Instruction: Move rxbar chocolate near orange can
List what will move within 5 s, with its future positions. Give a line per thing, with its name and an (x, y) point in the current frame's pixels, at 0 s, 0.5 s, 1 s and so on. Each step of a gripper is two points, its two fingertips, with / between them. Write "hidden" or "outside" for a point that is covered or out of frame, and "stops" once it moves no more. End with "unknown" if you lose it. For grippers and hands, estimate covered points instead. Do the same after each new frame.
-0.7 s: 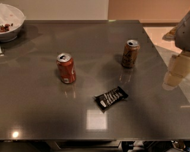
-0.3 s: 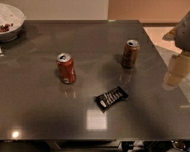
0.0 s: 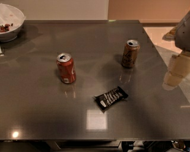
black chocolate RXBAR: (111, 98) (111, 98) (111, 98) (111, 98) (111, 98) (111, 98) (111, 98) (111, 98) (111, 98) (112, 97) (116, 93)
robot gripper: (167, 88)/(164, 38) (167, 88)/(164, 38) (167, 88)/(164, 38) (161, 92)/(155, 44) (154, 97)/(145, 49) (141, 107)/(127, 62) (134, 113)/(116, 70) (130, 112)/(114, 75) (125, 106)/(115, 83) (122, 100)/(117, 88) (126, 95)/(122, 84)

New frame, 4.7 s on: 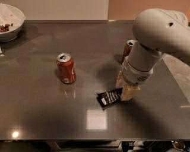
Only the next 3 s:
black chocolate RXBAR: (113, 97) (118, 91) (124, 85) (129, 79) (134, 74) (136, 71) (136, 69)
robot gripper: (123, 99)/(118, 88) (128, 93)/(124, 83) (133, 86)/(131, 78) (138, 81)/(136, 73) (142, 77)/(141, 70) (143, 74)/(142, 67) (144, 72)/(142, 65)

